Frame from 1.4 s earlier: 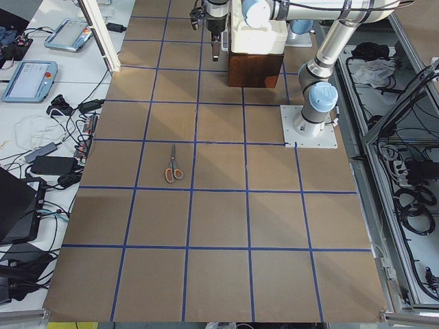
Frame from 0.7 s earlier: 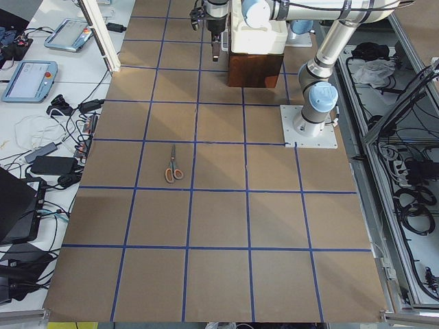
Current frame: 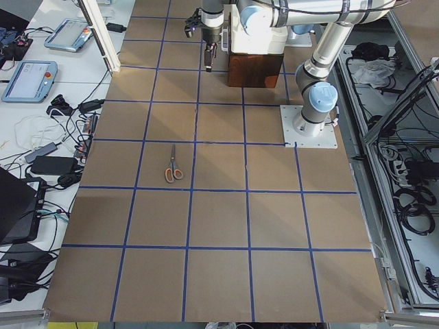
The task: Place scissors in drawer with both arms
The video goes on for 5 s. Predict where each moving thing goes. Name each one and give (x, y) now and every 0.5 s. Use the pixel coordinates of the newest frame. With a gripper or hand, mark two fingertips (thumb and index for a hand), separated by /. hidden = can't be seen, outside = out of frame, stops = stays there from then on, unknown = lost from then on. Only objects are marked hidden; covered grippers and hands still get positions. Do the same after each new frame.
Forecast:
robot's left gripper: (211, 70)/(213, 57) (201, 97)/(212, 84) (189, 115)/(206, 104) (180, 136)/(199, 129) (171, 150)/(191, 146) (170, 159)/(189, 157) (168, 162)/(187, 161) (167, 165)/(185, 164) (166, 165)/(184, 164) (166, 165)/(182, 165) (169, 166)/(178, 166)
robot's right gripper: outside (213, 10)/(206, 3) (218, 16)/(206, 12) (220, 21)/(206, 20) (217, 26)/(202, 27) (218, 32)/(203, 34) (221, 37)/(206, 42) (223, 39)/(208, 44) (225, 40)/(209, 45) stops

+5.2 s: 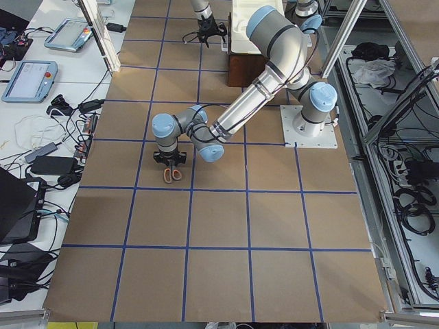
orange-handled scissors: (171, 166) (170, 155) (168, 143) (174, 127) (178, 113) stops
wooden drawer with white handle: (243, 46) (242, 46) (241, 46) (238, 46) (235, 46) (231, 46) (227, 46) (224, 46) (221, 46) (218, 46) (216, 46)
robot's left gripper: (169, 166)/(177, 166) (167, 161)/(174, 161) (167, 141)/(175, 141) (174, 118)/(182, 118) (176, 112)/(185, 113) (177, 114)/(185, 115) stops
robot's right gripper: (224, 44)/(209, 48) (222, 44)/(207, 49) (220, 44)/(205, 48) (217, 45)/(202, 48) (212, 45)/(197, 49) (208, 48)/(193, 51) (206, 47)/(190, 50) (202, 46)/(187, 49) (198, 46)/(183, 49) (196, 47)/(180, 49) (193, 47)/(178, 49)

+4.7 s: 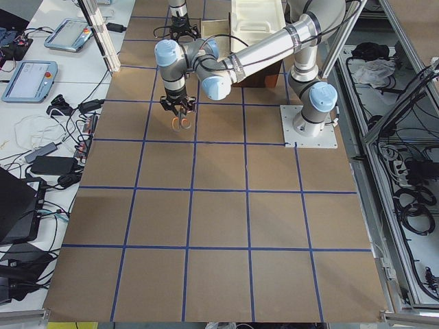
orange-handled scissors: (180, 115) (180, 115) (180, 116) (180, 114) (180, 104) (180, 94) (184, 81) (193, 64) (202, 47) (205, 45) (209, 44)
robot's left gripper: (178, 116)/(186, 116) (178, 116)/(186, 116) (178, 116)/(186, 116) (178, 116)/(186, 116) (177, 114)/(185, 114) (177, 99)/(185, 100) (180, 78)/(188, 79) (189, 58)/(197, 59) (199, 49)/(206, 50) (206, 44)/(213, 45) (208, 45)/(214, 46)
robot's right gripper: (195, 47)/(179, 49) (193, 47)/(177, 49) (192, 48)/(176, 49) (190, 47)/(175, 48) (190, 43)/(174, 44) (191, 27)/(175, 27) (195, 6)/(180, 5) outside outside outside outside

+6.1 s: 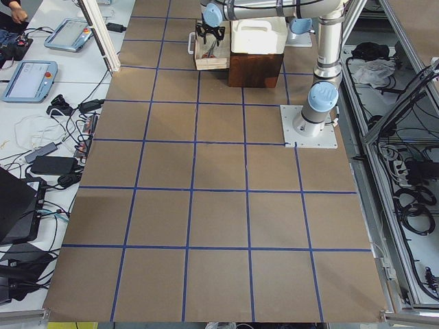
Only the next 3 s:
human hand: (27, 17)/(21, 23) outside outside outside outside outside (21, 31)/(19, 34)
robot's left gripper: (207, 45)/(217, 47) (203, 38)/(217, 39) (197, 31)/(211, 27) (189, 46)/(197, 34) (193, 59)/(195, 46) (200, 62)/(200, 48) (208, 62)/(208, 48)

